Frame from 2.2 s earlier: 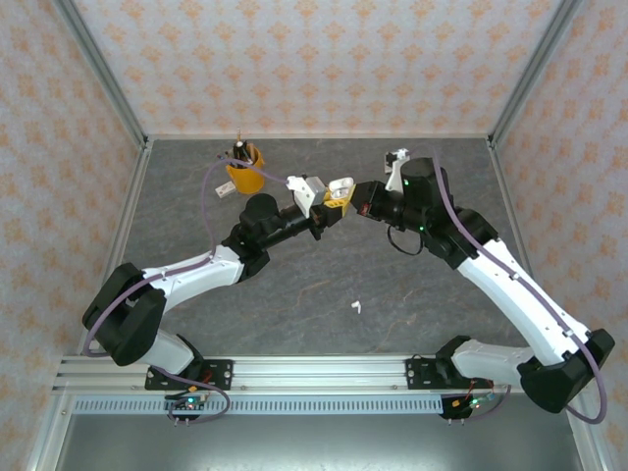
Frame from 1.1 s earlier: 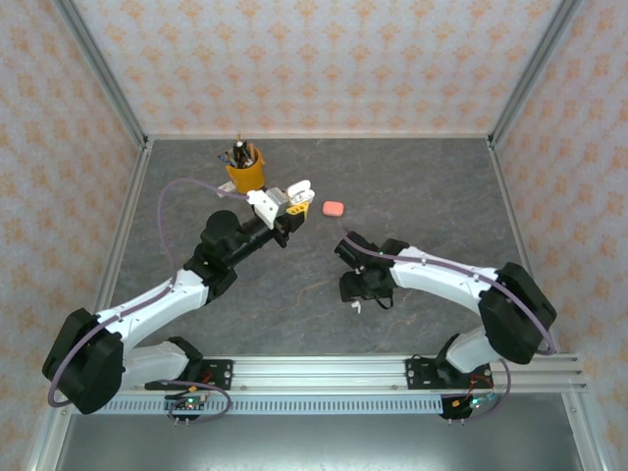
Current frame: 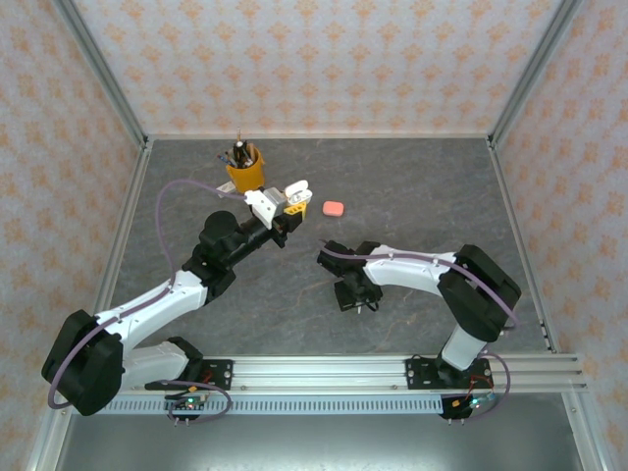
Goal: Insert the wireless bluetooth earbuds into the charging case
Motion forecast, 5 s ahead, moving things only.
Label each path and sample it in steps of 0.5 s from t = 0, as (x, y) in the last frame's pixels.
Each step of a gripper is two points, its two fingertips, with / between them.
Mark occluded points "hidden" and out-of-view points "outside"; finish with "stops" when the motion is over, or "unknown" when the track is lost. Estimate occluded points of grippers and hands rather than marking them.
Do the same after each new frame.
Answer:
white charging case: (298, 192) (298, 192) (298, 192) (297, 191) (297, 191) (298, 192) (301, 191) (308, 187) stops
robot's left gripper: (299, 196)/(304, 202) (298, 196)/(303, 201) (298, 196)/(303, 201) (298, 196)/(303, 201) (298, 196)/(303, 201) (298, 196)/(303, 201) (301, 195)/(307, 200) (309, 191)/(314, 197) stops
robot's right gripper: (349, 304)/(366, 299) (349, 304)/(363, 300) (352, 305)/(364, 301) (352, 305)/(364, 301) (352, 305)/(361, 302) (352, 300)/(360, 298) (350, 238)/(359, 237) (341, 178)/(352, 176) (324, 169)/(334, 165) (321, 170)/(331, 167) (319, 174)/(329, 171)

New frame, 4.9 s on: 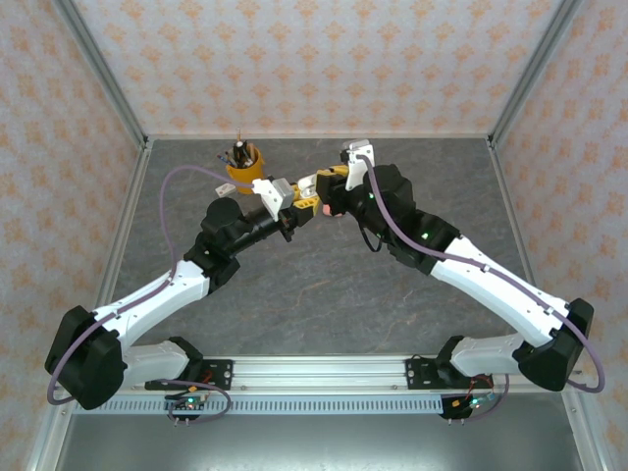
robot's right gripper: (320, 173)/(330, 170) (318, 176)/(328, 173) (316, 180)/(325, 177) (314, 183)/(323, 180) (315, 184)/(329, 179) (317, 182)/(332, 178) (315, 175)/(332, 172) (317, 171)/(336, 169) (348, 156)/(359, 158) (341, 169)/(349, 170) (333, 174)/(340, 174)

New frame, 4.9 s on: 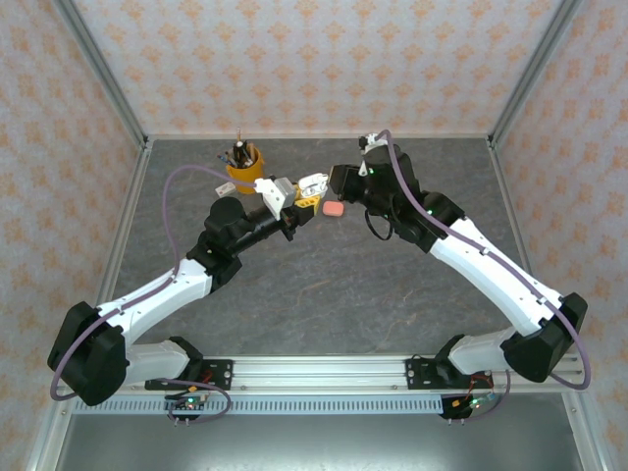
robot's right gripper: (335, 172)/(343, 173) (328, 177)/(334, 178) (332, 175)/(338, 176) (329, 176)/(336, 176) (324, 183)/(330, 182) (331, 185)/(338, 185) (331, 183)/(338, 183) (326, 184)/(332, 184) (343, 179)/(349, 179) (333, 180)/(338, 181) (325, 184)/(329, 185)

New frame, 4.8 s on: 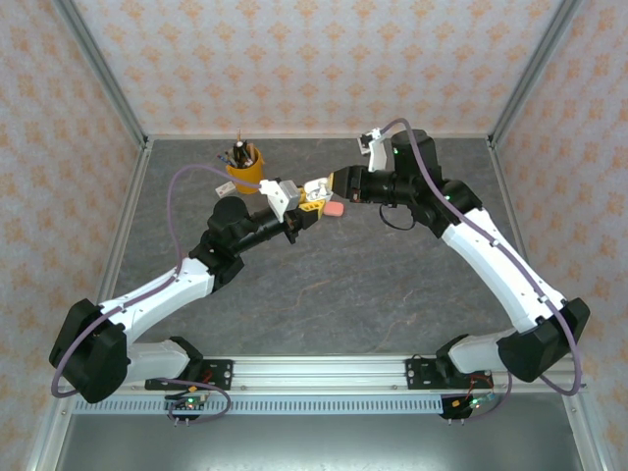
robot's right gripper: (328, 182)/(333, 182) (326, 184)/(332, 185) (333, 182)/(347, 183) (319, 190)/(339, 189) (325, 191)/(344, 190) (329, 190)/(348, 189) (338, 183)/(353, 183) (336, 176)/(338, 176) (330, 181)/(330, 181) (326, 181)/(327, 181) (326, 188)/(326, 188)

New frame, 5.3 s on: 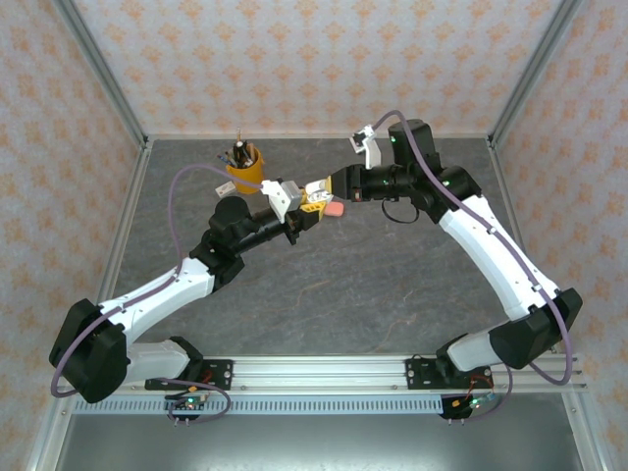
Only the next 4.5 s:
white charging case: (319, 191) (319, 191) (320, 192) (326, 196) (332, 202) (338, 232) hidden (328, 235) stops
robot's left gripper: (320, 195)/(325, 202) (320, 195)/(325, 201) (321, 196)/(326, 203) (327, 200)/(332, 206) (330, 204)/(335, 208) (336, 233)/(342, 234) (327, 236)/(338, 236) (271, 219)/(301, 215) (198, 215)/(236, 213) (185, 224)/(221, 221)
robot's right gripper: (326, 186)/(330, 186) (341, 169)/(347, 169) (321, 149)/(328, 150) (327, 187)/(332, 187) (386, 196)/(392, 198) (386, 205)/(391, 207) (384, 203)/(392, 206) (383, 191)/(417, 206) (437, 212)/(472, 227) (435, 214)/(468, 226)

